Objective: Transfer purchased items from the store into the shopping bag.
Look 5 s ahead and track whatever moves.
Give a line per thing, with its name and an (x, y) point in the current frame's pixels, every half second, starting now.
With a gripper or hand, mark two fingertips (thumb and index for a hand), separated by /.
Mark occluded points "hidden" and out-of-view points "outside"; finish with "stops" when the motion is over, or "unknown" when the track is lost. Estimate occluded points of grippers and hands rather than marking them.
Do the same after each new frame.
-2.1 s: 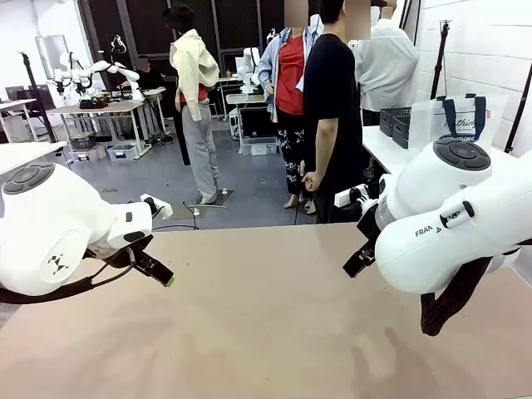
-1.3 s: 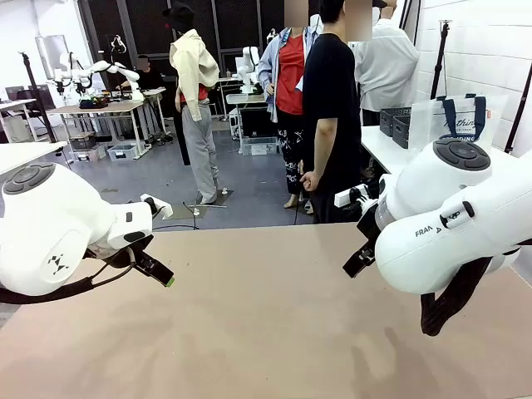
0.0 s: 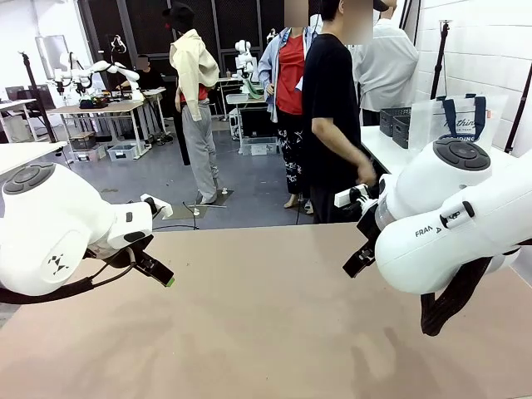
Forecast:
translucent shopping bag with navy handles: (455, 133) (455, 133) (453, 131) (428, 126) (387, 116) (348, 136) (312, 168) (293, 202) (275, 230) (273, 244) (269, 244)
hand on the left: (372, 180)/(366, 185) (415, 137)/(411, 146) (414, 134)/(411, 144) (390, 127)/(396, 136) (351, 122)/(358, 126) (312, 131)/(320, 140) (295, 146)/(297, 156) (280, 181)/(278, 199) (259, 205)/(257, 226) (249, 211)/(248, 233) (242, 204)/(244, 224)
hand on the right: outside outside outside (375, 149)/(369, 155) (359, 139)/(363, 147) (353, 150)/(347, 164) (326, 170)/(319, 185) (320, 209)/(323, 232) (306, 234)/(309, 256) (304, 246)/(308, 269) (322, 199)/(345, 235)

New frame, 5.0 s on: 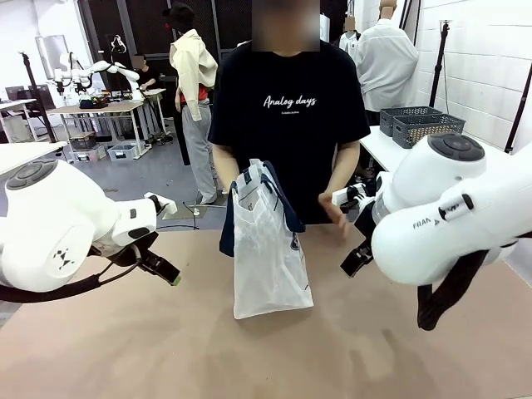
hand on the left: (242, 204)/(244, 224) (245, 199)/(245, 219) (248, 194)/(247, 214) (249, 195)/(249, 215) (264, 208)/(263, 224) (325, 225)/(317, 233) (372, 200)/(361, 208) (382, 192)/(373, 201) (395, 155)/(387, 168) (403, 120)/(410, 137) (398, 121)/(409, 139)
hand on the right: (322, 199)/(345, 235) (338, 207)/(354, 230) (353, 215)/(363, 224) (341, 200)/(349, 208) (328, 160)/(333, 172) (352, 160)/(348, 169) (394, 120)/(393, 132) (402, 120)/(400, 138) (399, 117)/(399, 129) (392, 113)/(394, 123) (386, 117)/(390, 126)
robot's left gripper: (177, 282)/(151, 268) (180, 248)/(153, 239) (189, 188)/(161, 183) (196, 182)/(168, 178) (217, 184)/(186, 188) (238, 176)/(205, 186) (248, 184)/(215, 197) (248, 196)/(216, 209) (254, 206)/(221, 218) (252, 207)/(225, 217) (242, 211)/(231, 216)
robot's right gripper: (375, 254)/(346, 273) (356, 221)/(327, 236) (345, 170)/(315, 184) (342, 163)/(311, 175) (324, 162)/(290, 169) (294, 158)/(257, 159) (293, 169)/(256, 169) (298, 181)/(262, 180) (300, 188)/(264, 188) (299, 189)/(265, 188) (295, 195)/(279, 194)

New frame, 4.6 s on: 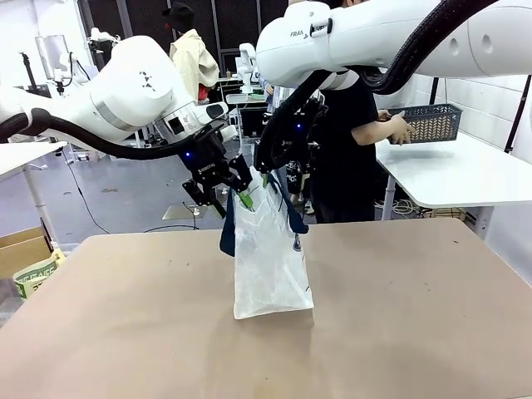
dark gray plastic basket: (424, 124) (423, 135) (422, 145) (414, 171) (406, 196) (402, 221) (418, 245) (426, 258) stops
brown spiral notebook: (426, 128) (424, 139) (421, 150) (408, 175) (396, 199) (388, 224) (400, 249) (408, 262) (414, 252) (420, 238) (427, 226)
red-handled screwdriver: hidden hidden hidden hidden hidden (407, 217) (418, 238) (423, 249) hidden hidden hidden
hand on the left: (405, 113)/(415, 131) (396, 123)/(407, 141) (388, 133)/(400, 150) (378, 154)/(382, 173) (367, 176)/(364, 195) (359, 196)/(350, 215) (364, 207)/(360, 229) (369, 217)/(364, 241) (379, 215)/(376, 236) (390, 211)/(391, 227) (400, 212)/(402, 225)
hand on the right: (390, 112)/(392, 121) (385, 118)/(389, 127) (381, 124)/(386, 133) (379, 144)/(387, 151) (378, 165)/(388, 170) (378, 185)/(392, 188) (382, 198)/(399, 204) (387, 200)/(402, 206) (396, 195)/(409, 200) (405, 188)/(417, 193) (416, 183)/(427, 188)
robot's left gripper: (250, 208)/(226, 217) (240, 212)/(232, 216) (222, 218)/(222, 218) (210, 215)/(209, 215) (208, 220)/(207, 220) (202, 226)/(202, 226) (202, 224)/(202, 225) (201, 232)/(200, 232) stops
robot's right gripper: (299, 190)/(267, 190) (294, 196)/(283, 195) (310, 194)/(310, 194) (334, 203)/(334, 203) (340, 200)/(340, 200) (344, 202)/(343, 202) (349, 207)/(348, 207) stops

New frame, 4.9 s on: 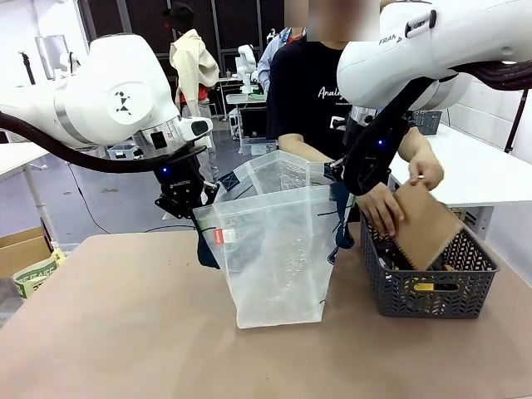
brown spiral notebook: (425, 226) (437, 224) (449, 222) (455, 213) (438, 180) (361, 142) (294, 141) (275, 181) (276, 218) (279, 248) (282, 274)
black stapler-like tool: (396, 262) (396, 262) (396, 262) (397, 229) (385, 190) (269, 131) (243, 126) (225, 124) (238, 147) (259, 186) (281, 235)
hand on the left: (399, 207)/(403, 220) (402, 232)/(398, 245) (406, 258)/(393, 269) (387, 236)/(406, 218) (374, 188)/(388, 189) (304, 135)/(302, 152) (245, 116)/(236, 136) (228, 114)/(217, 133) (238, 138)/(234, 154) (254, 178)/(260, 190) (272, 191)/(281, 200)
hand on the right: (413, 182)/(424, 188) (425, 185)/(437, 187) (437, 188)/(450, 186) (442, 180)/(455, 180) (440, 155)/(453, 153) (385, 128)/(394, 135) (328, 128)/(335, 139) (291, 147)/(301, 154) (288, 149)/(298, 156) (309, 144)/(312, 154) (325, 139)/(323, 153)

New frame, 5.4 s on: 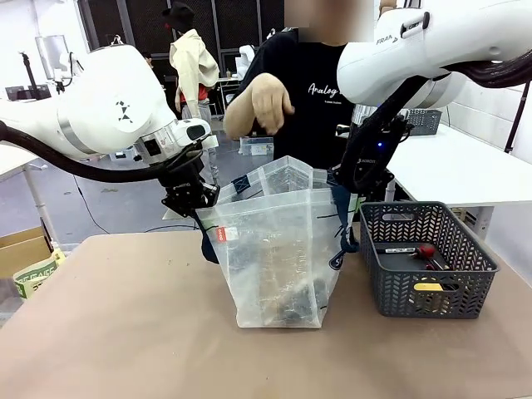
yellow tape roll: (432, 301) (432, 301) (432, 301) (432, 301) (432, 301) (426, 288) (425, 251) (424, 214) hidden hidden (265, 133)
yellow utility knife: (431, 287) (431, 287) (431, 287) (431, 287) hidden (424, 285) (415, 250) (406, 214) hidden hidden (256, 154)
black scissors: (445, 275) (445, 275) (445, 275) (445, 275) (444, 268) (441, 257) (446, 227) (451, 198) (438, 179) (400, 170) (307, 167)
black and pink pen: (432, 268) (432, 268) hidden hidden hidden hidden hidden (417, 265) stops
hand on the left: (293, 112)/(279, 127) (359, 162)/(364, 175) (419, 254)/(411, 269) (437, 270)/(425, 285) (433, 259)/(440, 288) (427, 267)/(423, 286) (421, 235)/(423, 252) (415, 202)/(423, 219) (383, 170)/(387, 186) (336, 139)/(329, 159) (294, 117)/(276, 149)
hand on the right: outside (411, 228)/(433, 236) (427, 258)/(449, 270) (429, 263)/(446, 274) (428, 257)/(449, 265) (418, 242)/(441, 251) (423, 218)/(443, 225) (428, 193)/(444, 200) (422, 178)/(437, 186) (393, 164)/(407, 175) (306, 131)/(307, 146)

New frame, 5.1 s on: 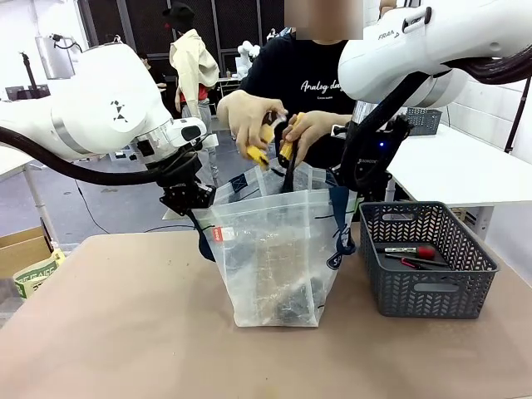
yellow tape roll: (265, 133) (261, 215) (256, 296) (255, 313) stops
yellow utility knife: (256, 154) (263, 218) (270, 282) (271, 295) stops
black scissors: (288, 166) (290, 225) (291, 284) (291, 296) stops
white marker with black cap: (397, 250) (397, 250) (397, 250) (397, 250) (397, 250) (392, 232) (384, 208) (380, 195) hidden (259, 154) (257, 183)
red-handled screwdriver: (424, 251) (424, 251) (424, 251) hidden hidden hidden hidden (399, 190) hidden (287, 139) (281, 165)
black and pink pen: (417, 265) (417, 265) (417, 265) (415, 265) (412, 264) (407, 241) (401, 214) (374, 178) (319, 148) (285, 161) (280, 180)
hand on the left: (285, 112)/(265, 147) (294, 114)/(282, 138) (303, 116)/(298, 129) (352, 168)/(351, 177) (393, 231)/(387, 239) (398, 227)/(392, 238) (394, 206)/(388, 221) (366, 173)/(363, 189) (305, 138)/(300, 151) (270, 147)/(258, 158) (268, 172)/(255, 181)
hand on the right: (288, 125)/(287, 140) (308, 132)/(308, 145) (328, 140)/(328, 149) (403, 203)/(413, 210) (418, 256)/(431, 259) (412, 239)/(424, 246) (400, 205)/(410, 217) (371, 165)/(378, 179) (317, 131)/(321, 144) (282, 137)/(287, 154) (279, 155)/(285, 180)

